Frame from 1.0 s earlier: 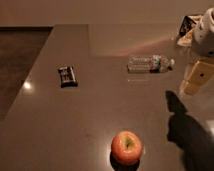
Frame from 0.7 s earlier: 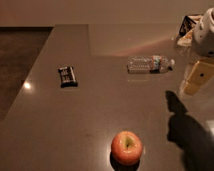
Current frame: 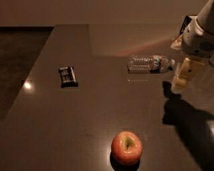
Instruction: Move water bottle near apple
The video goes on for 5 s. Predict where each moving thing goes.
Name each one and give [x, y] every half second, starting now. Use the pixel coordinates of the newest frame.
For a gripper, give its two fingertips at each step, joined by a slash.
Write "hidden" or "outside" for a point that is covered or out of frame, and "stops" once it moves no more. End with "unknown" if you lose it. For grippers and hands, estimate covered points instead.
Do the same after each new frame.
clear plastic water bottle: [150, 63] [150, 63] [150, 63] [150, 63] [149, 64] [151, 65] [152, 65] [150, 81] [147, 96] [146, 110] [145, 118]
robot gripper: [175, 91]/[172, 47] [170, 86]/[168, 47] [165, 80]/[165, 47] [157, 77]/[157, 50] [152, 72]/[152, 58] [155, 73]/[154, 59] [157, 74]/[156, 60] [155, 91]/[154, 75] [153, 108]/[151, 90] [151, 122]/[149, 102] [150, 130]/[148, 110]

